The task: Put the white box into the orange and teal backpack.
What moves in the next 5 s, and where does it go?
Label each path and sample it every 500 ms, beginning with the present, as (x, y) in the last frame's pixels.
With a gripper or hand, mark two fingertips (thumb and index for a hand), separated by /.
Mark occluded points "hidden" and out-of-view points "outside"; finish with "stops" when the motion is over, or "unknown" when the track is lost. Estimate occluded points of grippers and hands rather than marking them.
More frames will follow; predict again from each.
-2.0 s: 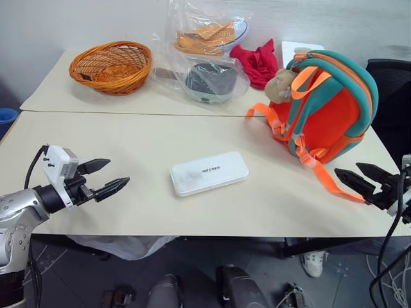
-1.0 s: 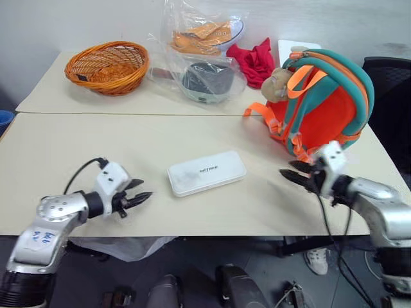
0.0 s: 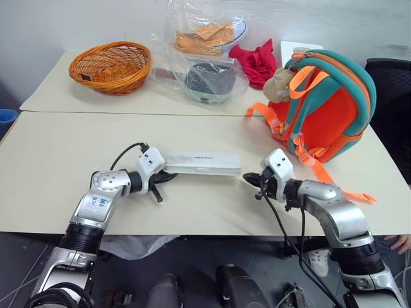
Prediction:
white box: (202, 164) (200, 169) (200, 169) (199, 167) (192, 157) (189, 138) (188, 126) (182, 109) (175, 92) (175, 71) (190, 115)
orange and teal backpack: (323, 107) (323, 107) (323, 107) (323, 107) (323, 107) (321, 104) (315, 103) (298, 123) (281, 142) (282, 144) (284, 146)
beige plush keychain: (279, 86) (279, 86) (279, 86) (279, 86) (279, 86) (277, 83) (273, 86) (259, 116) (245, 145) (245, 147) (254, 147)
left gripper: (178, 173)/(175, 169) (155, 171)/(153, 167) (170, 161)/(163, 163) (193, 167)/(187, 170) (183, 158)/(178, 162) (178, 141)/(175, 145) (177, 131)/(173, 136) (172, 117)/(168, 123) (166, 103)/(162, 110) (161, 87)/(157, 96) (177, 127)/(174, 133)
right gripper: (243, 176)/(245, 175) (254, 172)/(256, 171) (247, 167)/(249, 166) (234, 171)/(236, 170) (275, 176)/(282, 172) (284, 146)/(305, 136) (270, 119)/(295, 111) (269, 152)/(284, 145) (268, 185)/(274, 178) (265, 185)/(270, 181) (267, 187)/(272, 183)
human hand: (385, 239)/(391, 248) (385, 239)/(392, 248) (386, 239)/(392, 248) (389, 241)/(395, 250) outside outside (387, 236)/(394, 245) (389, 238)/(395, 247) (391, 239)/(396, 248) (396, 239)/(393, 248) (396, 245)/(398, 254)

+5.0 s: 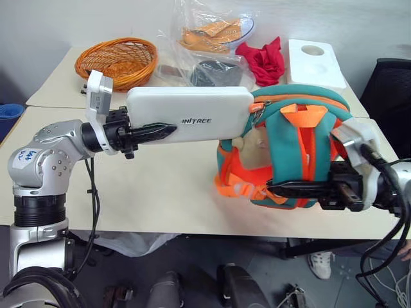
white box: (190, 115) (191, 104) (198, 117) (216, 156) hidden hidden hidden hidden hidden hidden hidden
orange and teal backpack: (284, 146) (293, 156) (297, 160) (292, 161) (288, 163) (281, 159) (284, 158) (284, 157) (278, 155) (278, 154) (282, 152)
beige plush keychain: (254, 147) (251, 149) (261, 151) (256, 171) (245, 164) (239, 158) (247, 157) (252, 147) (206, 115) (197, 174) (205, 189)
left gripper: (177, 127)/(174, 133) (178, 116)/(175, 122) (182, 128)/(179, 134) (202, 164)/(200, 164) (254, 171)/(254, 166) (235, 175)/(237, 140) (240, 179)/(244, 142) (245, 159)/(246, 141) (198, 122)/(198, 111) (188, 176)/(189, 169) (198, 192)/(200, 186)
right gripper: (267, 187)/(272, 183) (281, 187)/(285, 181) (286, 177)/(290, 172) (277, 187)/(281, 183) (257, 184)/(262, 179) (258, 184)/(263, 179) (262, 178)/(267, 174) (262, 176)/(267, 171) (284, 172)/(288, 166) (297, 158)/(301, 155) (302, 143)/(306, 143)
human hand: (396, 245)/(398, 254) (400, 244)/(404, 254) (400, 243)/(404, 253) outside (405, 241)/(398, 249) (403, 240)/(396, 249) (403, 242)/(396, 251) (403, 242)/(396, 252) (401, 241)/(395, 250) (403, 244)/(397, 253) (406, 247)/(399, 257)

